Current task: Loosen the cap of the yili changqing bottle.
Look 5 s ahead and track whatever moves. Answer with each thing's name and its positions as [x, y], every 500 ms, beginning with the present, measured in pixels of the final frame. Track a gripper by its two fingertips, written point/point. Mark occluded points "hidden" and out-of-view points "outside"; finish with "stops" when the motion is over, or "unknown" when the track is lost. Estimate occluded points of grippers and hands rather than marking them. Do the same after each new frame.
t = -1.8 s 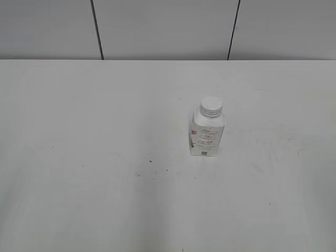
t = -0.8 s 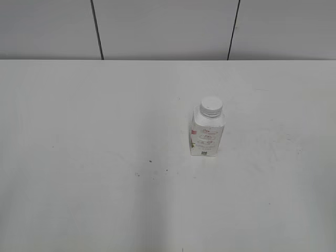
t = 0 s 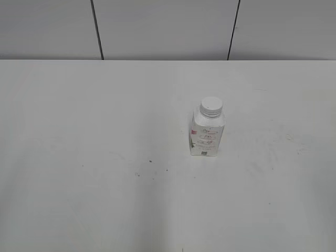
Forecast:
robot's left gripper: outside outside outside outside outside outside outside/[23, 38] [68, 65]/[84, 77] [117, 99]/[122, 116] [157, 117]/[158, 136] [183, 119]/[184, 138]

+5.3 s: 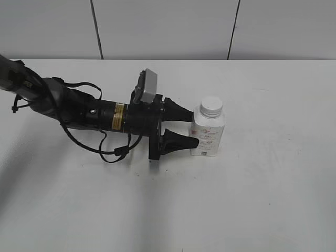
robot's left gripper: [199, 122]/[200, 141] [210, 123]/[212, 141] [210, 124]/[212, 137] stops
robot's right gripper: outside outside outside outside outside outside outside outside outside [331, 82]/outside [255, 69]/[286, 64]

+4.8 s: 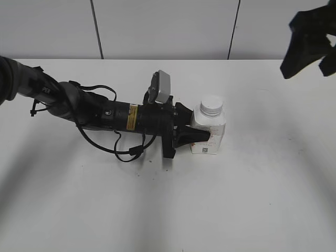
white bottle cap: [212, 103] [212, 103] [212, 103] [212, 103] [212, 103] [212, 103] [212, 103] [214, 95] [222, 84] [244, 74] [291, 90]
robot's right gripper: [287, 74]/[319, 71] [227, 64]/[256, 61] [206, 97]/[232, 93] [197, 101]/[222, 98] [197, 105]/[222, 101] [200, 105]/[218, 102] [208, 110]/[211, 97] [210, 105]/[210, 91] [215, 92]/[215, 77] [229, 76]/[244, 68] [279, 86]/[296, 83]

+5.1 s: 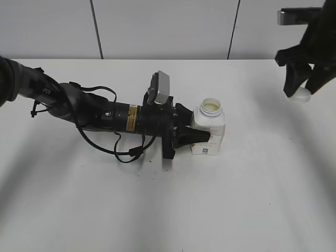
white bottle cap: [300, 94] [285, 120] [276, 133] stops
robot's left gripper: [211, 125]/[213, 136] [211, 125]/[213, 136] [211, 124]/[213, 135] [211, 126]/[212, 146] [187, 120]/[185, 141] [167, 57]/[171, 71] outside outside [36, 31]/[54, 40] outside/[17, 57] outside
robot's right gripper: [286, 93]/[303, 91] [277, 127]/[294, 126] [266, 132]/[283, 132] [260, 134]/[285, 133] [266, 116]/[291, 115] [270, 98]/[295, 95] [274, 74]/[299, 71] [277, 60]/[303, 56] [285, 65]/[311, 59] [306, 55]/[333, 49] [316, 58]/outside

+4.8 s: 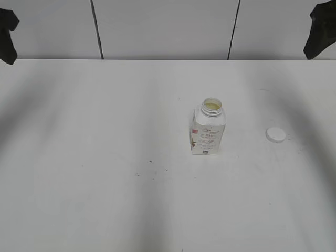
robot's left gripper: outside/[9, 54] outside outside outside outside outside outside outside outside stops
robot's right gripper: [308, 55]/outside [328, 72]/outside outside outside outside outside outside outside outside outside outside

